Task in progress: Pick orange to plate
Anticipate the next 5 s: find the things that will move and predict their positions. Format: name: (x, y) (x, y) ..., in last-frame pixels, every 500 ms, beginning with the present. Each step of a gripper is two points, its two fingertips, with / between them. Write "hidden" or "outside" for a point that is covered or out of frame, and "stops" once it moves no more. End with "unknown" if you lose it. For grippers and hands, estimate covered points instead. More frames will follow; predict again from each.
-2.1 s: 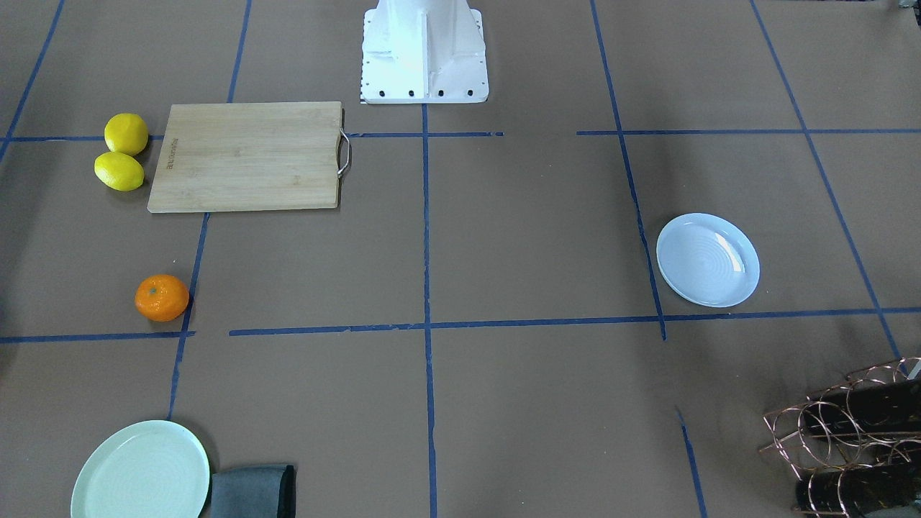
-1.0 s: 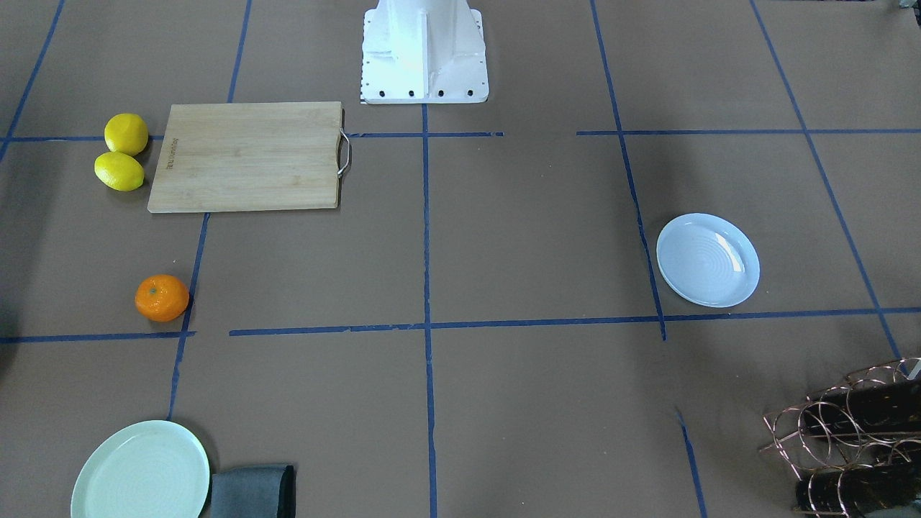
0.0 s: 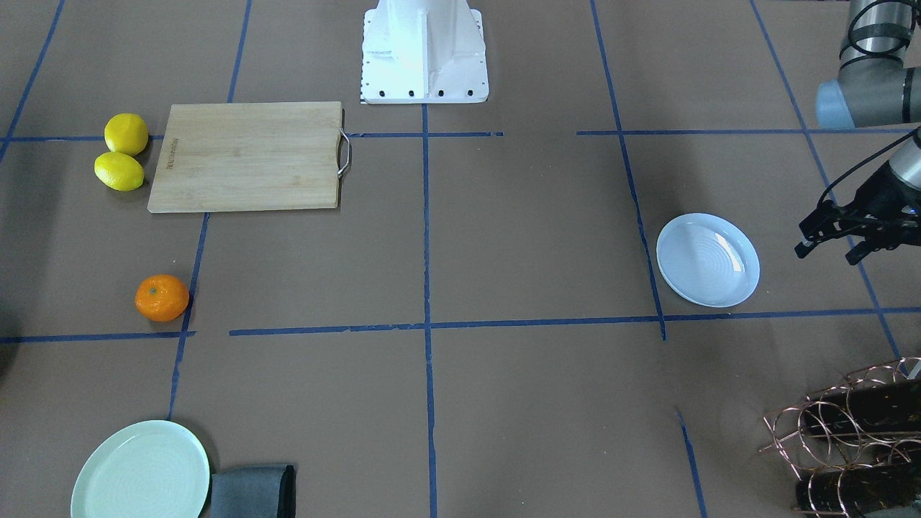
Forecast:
pale blue plate: (708, 260) (708, 260) (708, 260) (708, 260) (700, 260) (687, 258) (632, 260) (496, 269) (445, 276) (442, 281) (440, 285)
robot's left gripper: (853, 261)/(803, 253) (795, 271)/(754, 268) (781, 273)/(746, 271) (767, 273)/(744, 271) (751, 270)/(750, 270) (760, 246)/(759, 246) (692, 257)/(692, 257) (534, 252)/(533, 253) (488, 259)/(487, 259) (501, 255)/(477, 260) (528, 245)/(486, 251)
robot's right gripper: outside outside outside outside outside outside outside (98, 260)/(42, 261) (145, 264)/(90, 265) (157, 265)/(102, 266) (184, 287)/(128, 286)

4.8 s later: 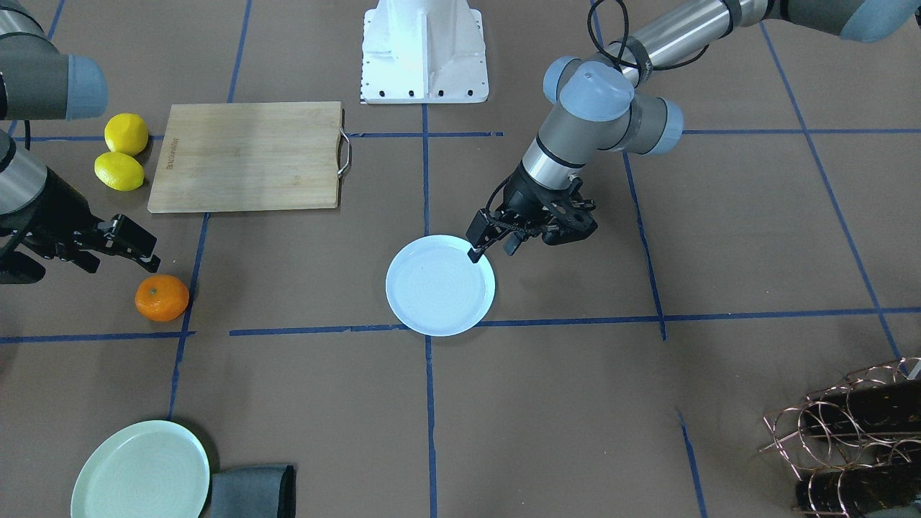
orange: (161, 298) (161, 298) (161, 298) (161, 298) (162, 299) (162, 297) (166, 292) (293, 262) (383, 264) (415, 270) (433, 277)
robot's left gripper: (520, 247)/(478, 253) (535, 244)/(493, 250) (538, 245)/(495, 251) (539, 245)/(496, 251) (540, 244)/(497, 250) (542, 245)/(499, 250) (597, 235)/(549, 231) (698, 242)/(643, 235) (749, 240)/(691, 231) (758, 236)/(701, 225) (766, 235)/(709, 224)
robot's right gripper: (176, 280)/(120, 280) (193, 292)/(137, 291) (193, 297)/(138, 295) (193, 299)/(139, 296) (197, 297)/(144, 294) (190, 298)/(145, 298) (233, 282)/(189, 281) (333, 257)/(290, 257) (412, 262)/(371, 262) (452, 267)/(411, 266) (464, 264)/(413, 263)

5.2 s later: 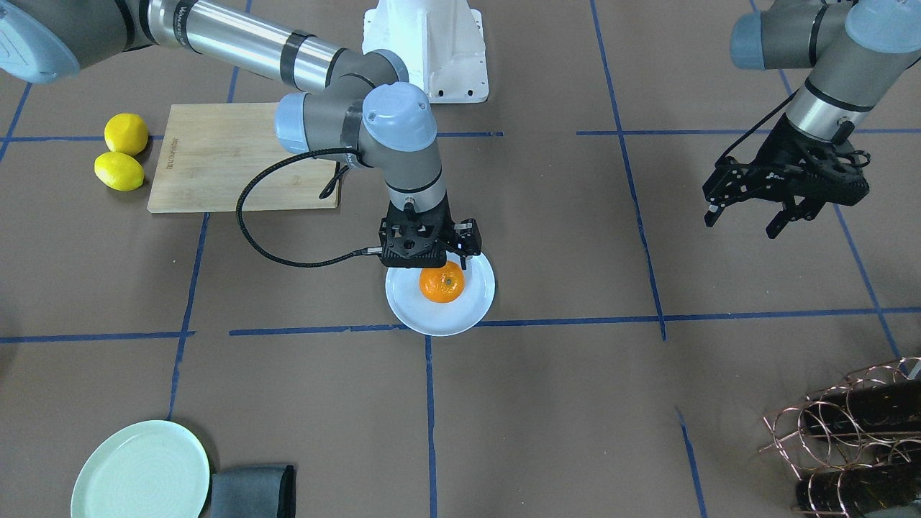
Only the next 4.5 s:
robot's left gripper: (774, 235)/(718, 226) (826, 231)/(768, 222) outside/(875, 211) outside outside stops
robot's right gripper: (459, 263)/(406, 262) (329, 275)/(270, 279) (159, 271)/(93, 284) (5, 239)/outside outside outside outside stops

